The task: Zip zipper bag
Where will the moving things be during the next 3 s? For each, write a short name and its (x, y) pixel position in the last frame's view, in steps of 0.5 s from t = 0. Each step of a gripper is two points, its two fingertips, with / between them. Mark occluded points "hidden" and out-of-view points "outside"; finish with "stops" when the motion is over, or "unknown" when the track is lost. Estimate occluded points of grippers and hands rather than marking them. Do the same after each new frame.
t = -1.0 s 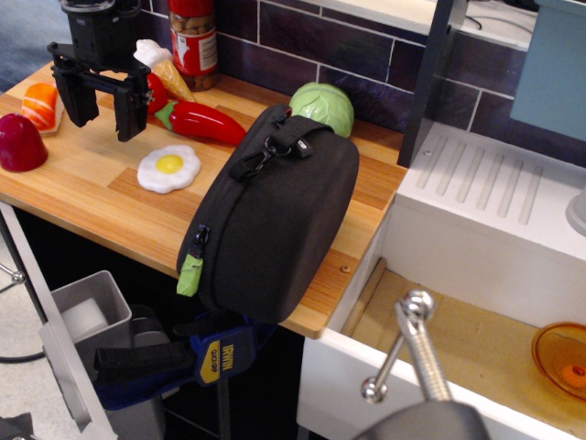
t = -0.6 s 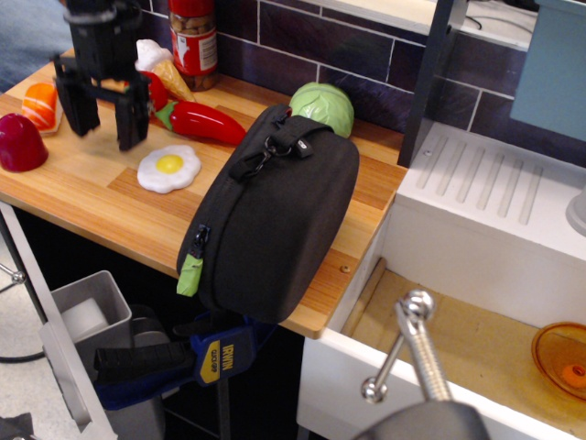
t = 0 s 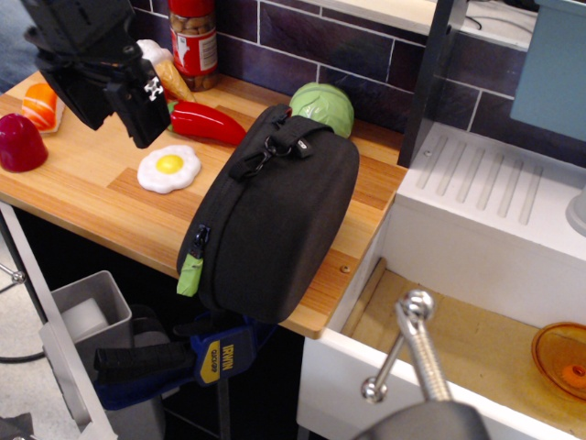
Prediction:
black robot gripper: (95, 126)/(143, 146) (119, 223)/(163, 249) (157, 285)/(197, 309) (174, 303)/(207, 323) (186, 300)/(201, 309) (170, 320)/(181, 327) (166, 346)/(178, 354)

